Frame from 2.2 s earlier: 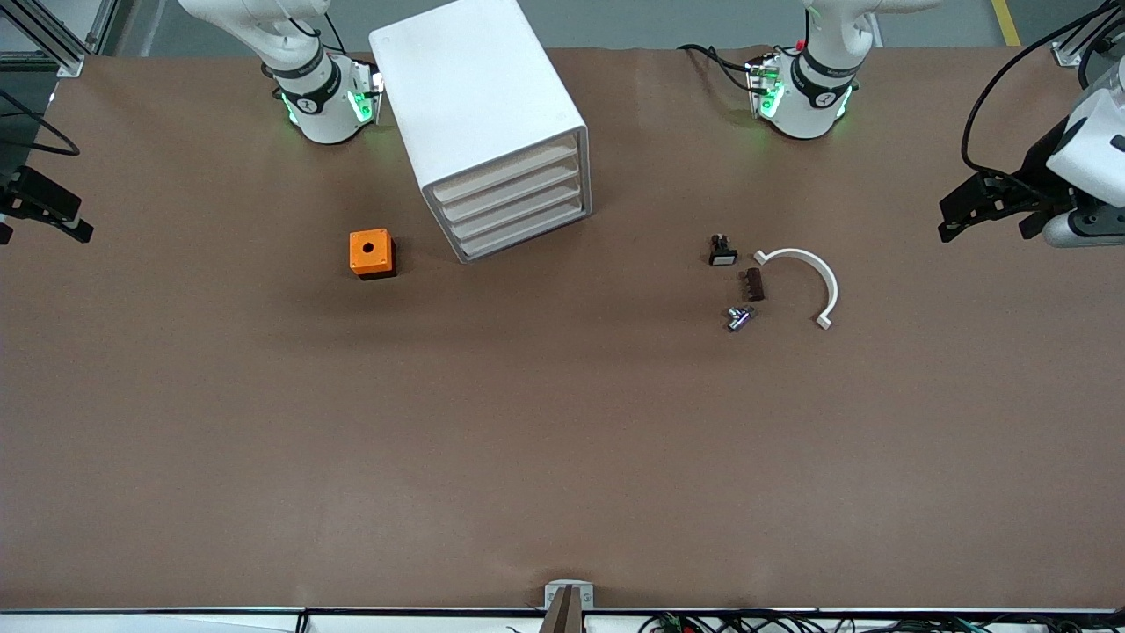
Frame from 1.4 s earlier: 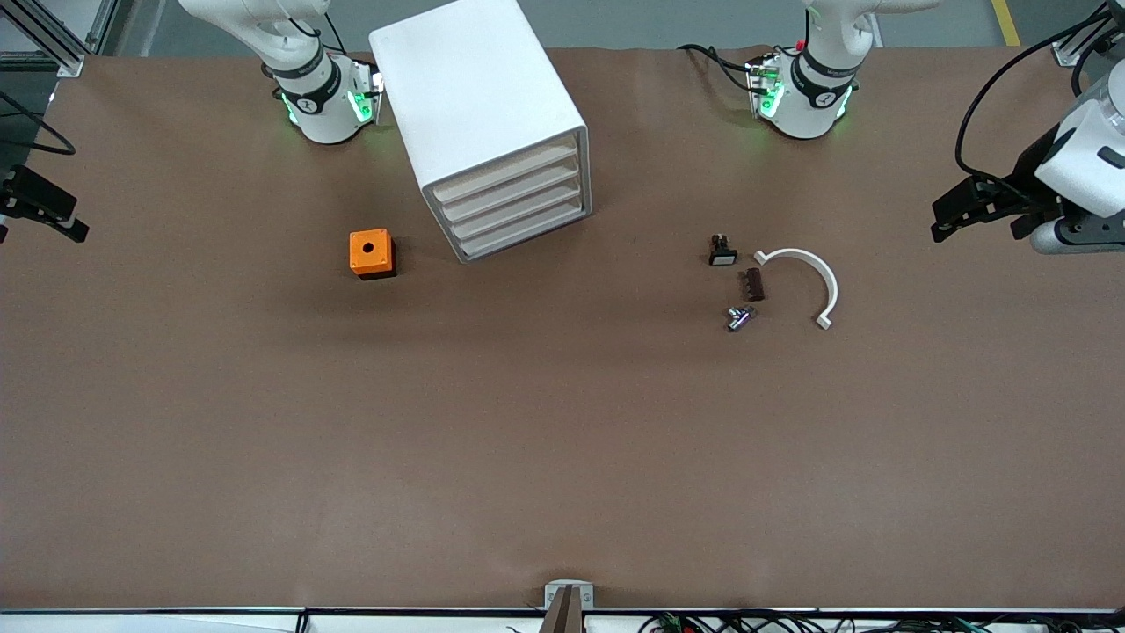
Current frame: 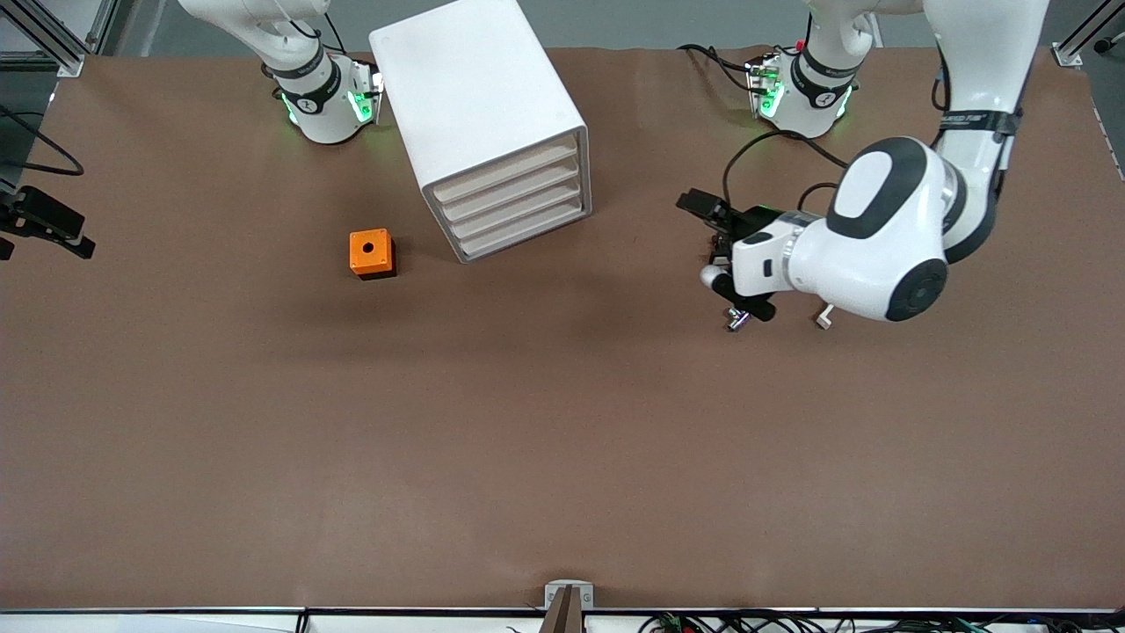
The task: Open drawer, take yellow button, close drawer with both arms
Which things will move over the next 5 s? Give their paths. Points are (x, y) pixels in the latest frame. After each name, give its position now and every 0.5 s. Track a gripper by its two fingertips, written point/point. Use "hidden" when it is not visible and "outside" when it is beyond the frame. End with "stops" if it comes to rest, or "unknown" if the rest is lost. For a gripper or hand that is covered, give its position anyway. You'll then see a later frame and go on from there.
white top drawer: (487, 121) (487, 121) (487, 121) (487, 121) (487, 121) (487, 121) (487, 121) (494, 139) (505, 168) (516, 196) (520, 206)
robot's left gripper: (681, 202)/(718, 228) (619, 190)/(642, 220) (575, 172)/(589, 203) (551, 165)/(563, 196) (534, 166)/(542, 193) (517, 159)/(524, 183) (514, 166)/(516, 172) (512, 167)/(514, 172) (526, 198)/(528, 203) (540, 240)/(542, 245) (544, 251)/(548, 259)
robot's right gripper: (13, 253)/(89, 252) (8, 253)/(85, 251) (13, 257)/(89, 255) (28, 258)/(105, 254) (71, 255)/(144, 257) (87, 253)/(159, 255) (105, 248)/(176, 252) (104, 248)/(175, 252) (138, 244)/(208, 250) (243, 227)/(304, 249) (380, 217)/(430, 251)

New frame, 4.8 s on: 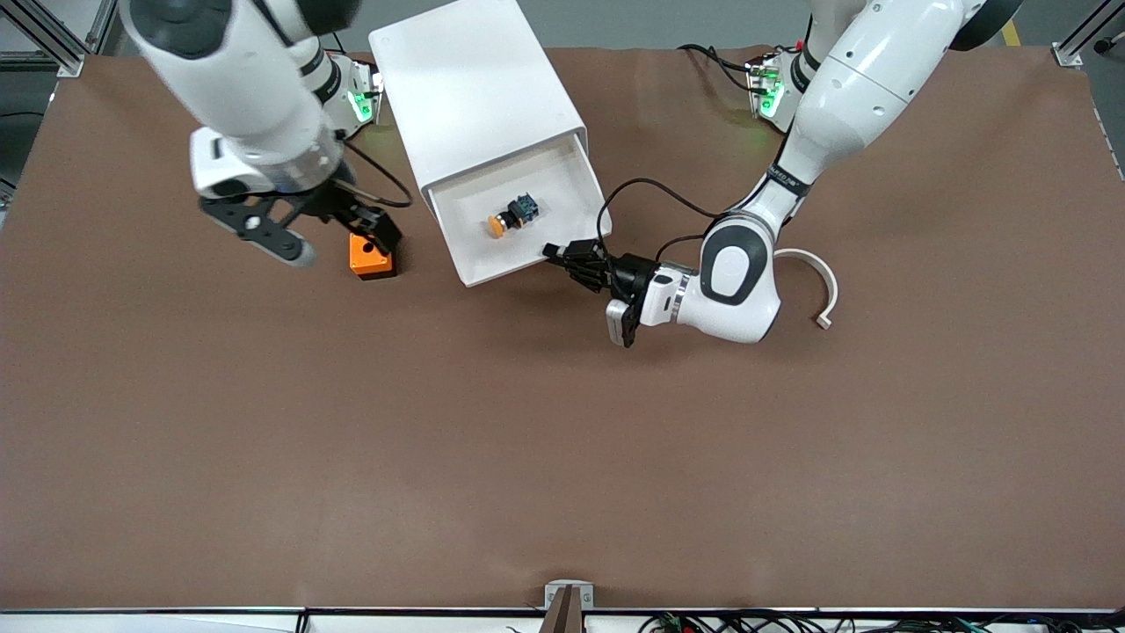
yellow push button: (513, 215) (513, 215) (513, 215) (513, 215) (513, 215) (513, 215) (513, 215) (499, 217) (416, 239) (292, 290) (206, 332)
robot's left gripper: (544, 251)/(545, 255) (557, 260)/(575, 274) (603, 283)/(643, 291) (667, 312)/(717, 324) (680, 326)/(733, 322) (681, 338)/(734, 324) (681, 348)/(733, 329) (669, 346)/(721, 327) (644, 346)/(695, 326) (583, 317)/(631, 297) (555, 280)/(603, 264)
robot's right gripper: (334, 218)/(388, 249) (412, 216)/(455, 254) (458, 203)/(495, 246) (481, 200)/(514, 243) (489, 194)/(520, 236) (497, 187)/(528, 228) (507, 198)/(526, 223) (508, 204)/(521, 222) (426, 222)/(444, 240) (281, 277)/(306, 284) (200, 324)/(225, 325)

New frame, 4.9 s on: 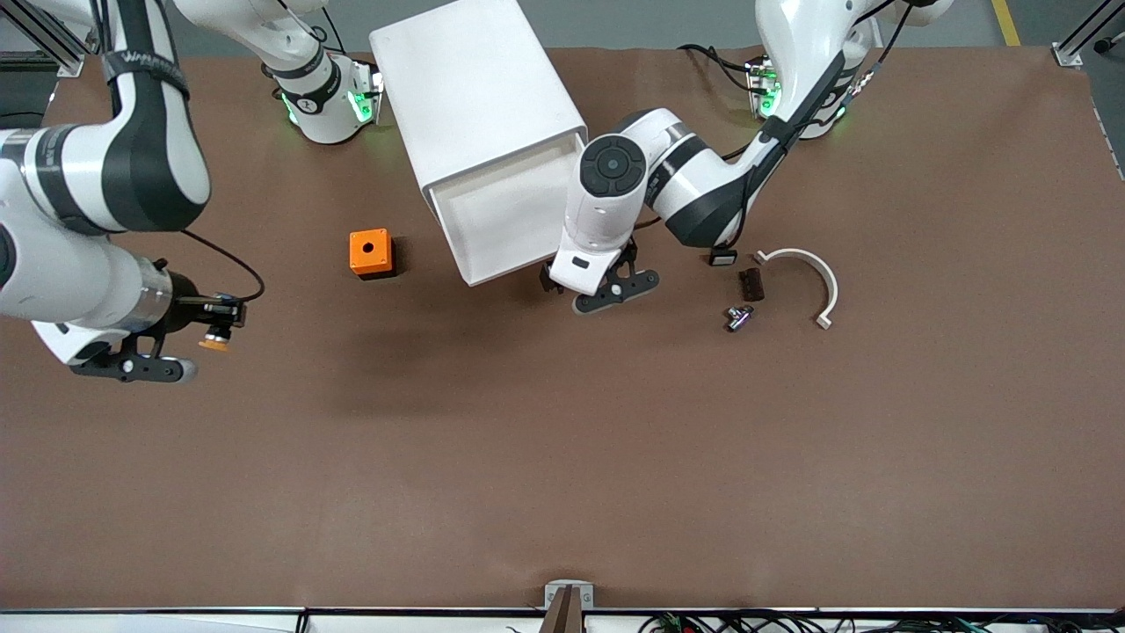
white top drawer: (520, 206) (514, 191) (506, 172) (496, 146) (488, 123) stops
yellow push button: (218, 327) (163, 348) (134, 365) (140, 375) (145, 383) stops
robot's left gripper: (560, 288)/(607, 271) (537, 256)/(584, 241) (522, 233)/(569, 217) (507, 206)/(553, 191) (499, 191)/(545, 176) (499, 191)/(545, 175) (513, 227)/(559, 208) (581, 304)/(628, 286) (656, 346)/(706, 334) (758, 342)/(818, 336) (865, 319)/(932, 316)
robot's right gripper: (214, 316)/(239, 318) (148, 339)/(174, 339) (116, 367)/(141, 364) (115, 376)/(138, 373) (136, 381)/(157, 378) (136, 382)/(157, 379) (133, 382)/(158, 379) (105, 394)/(156, 388) (95, 405)/(151, 404) (120, 393)/(181, 387) (128, 371)/(191, 375)

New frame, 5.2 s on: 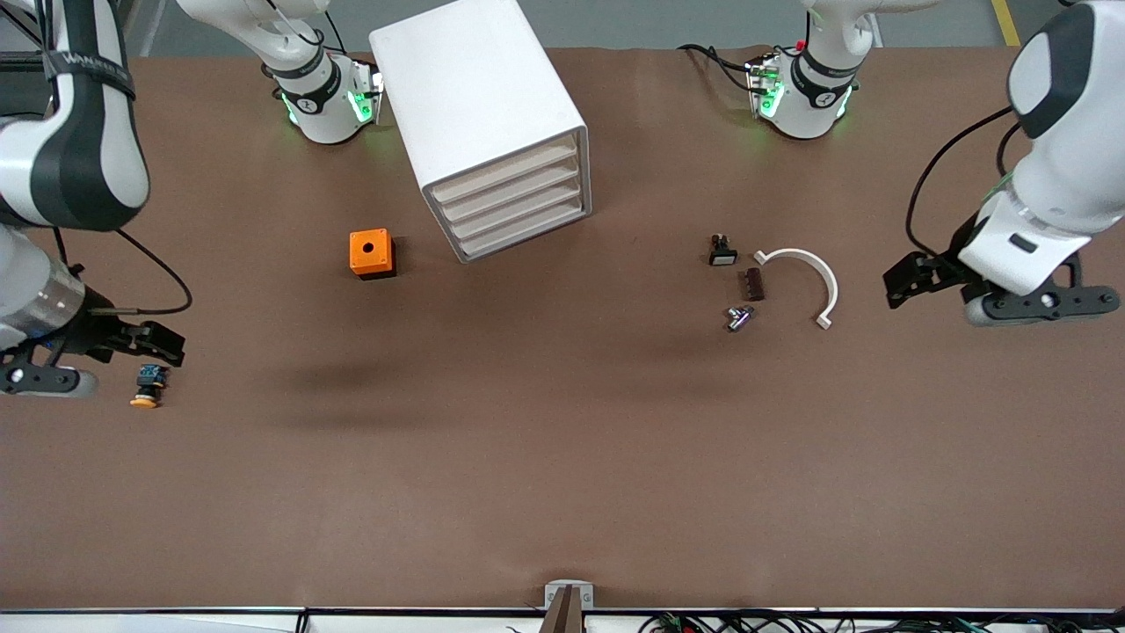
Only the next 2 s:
robot's left gripper: (890, 305)/(958, 300) (932, 274)/(1004, 268) (945, 258)/(1016, 252) (955, 252)/(1027, 248) (956, 252)/(1029, 248)
robot's right gripper: (112, 357)/(177, 361) (83, 327)/(153, 330) (85, 322)/(155, 324) (71, 315)/(143, 317) (39, 289)/(115, 293)

